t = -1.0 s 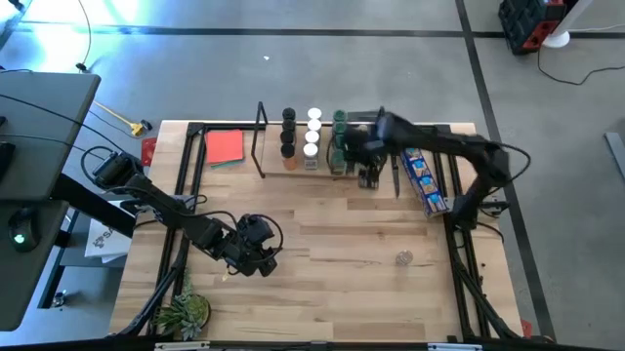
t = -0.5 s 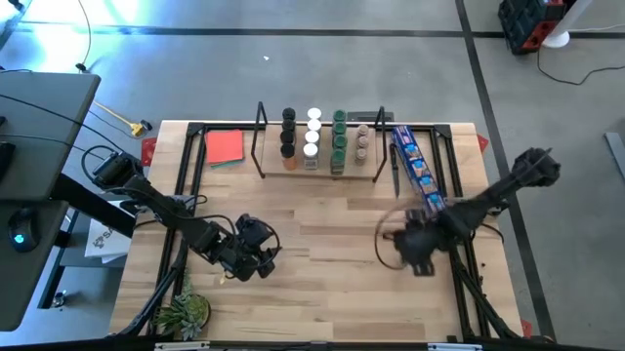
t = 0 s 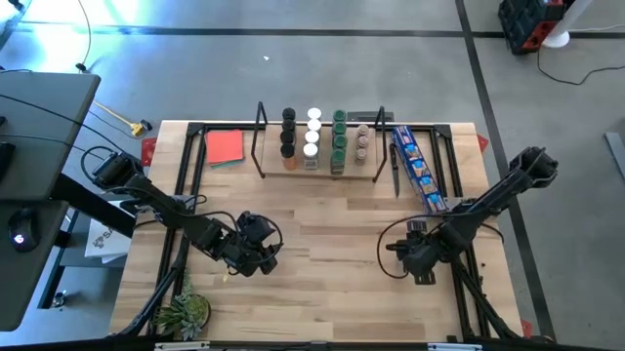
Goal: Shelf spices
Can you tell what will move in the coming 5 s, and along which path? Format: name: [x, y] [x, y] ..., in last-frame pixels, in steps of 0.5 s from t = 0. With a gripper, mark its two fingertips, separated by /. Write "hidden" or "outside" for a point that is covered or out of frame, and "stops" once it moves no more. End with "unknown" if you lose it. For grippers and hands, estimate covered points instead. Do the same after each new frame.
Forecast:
robot's left gripper: [275, 231]/[283, 244] [276, 232]/[284, 245] [277, 232]/[284, 245] [276, 232]/[284, 245] [277, 232]/[284, 245] [277, 232]/[284, 246] [276, 232]/[284, 246] [281, 233]/[288, 246] [265, 202]/[272, 217] [230, 175]/[237, 189] [236, 186]/[241, 198]
robot's right gripper: [408, 266]/[406, 250] [403, 266]/[402, 255] [361, 211]/[362, 201] [357, 179]/[359, 170] [358, 173]/[362, 163] [356, 173]/[359, 161] [356, 170]/[359, 157] [356, 182]/[358, 167] [368, 225]/[367, 209] [385, 225]/[382, 209] [398, 224]/[392, 209]

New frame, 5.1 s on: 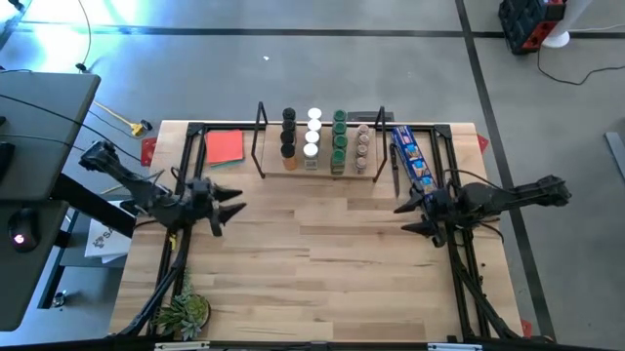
robot's left gripper: [242, 191]/[245, 203] [249, 192]/[251, 204] [253, 179]/[255, 192] [256, 188]/[257, 201] [255, 189]/[258, 202] [253, 187]/[255, 201] [246, 180]/[248, 194] stops

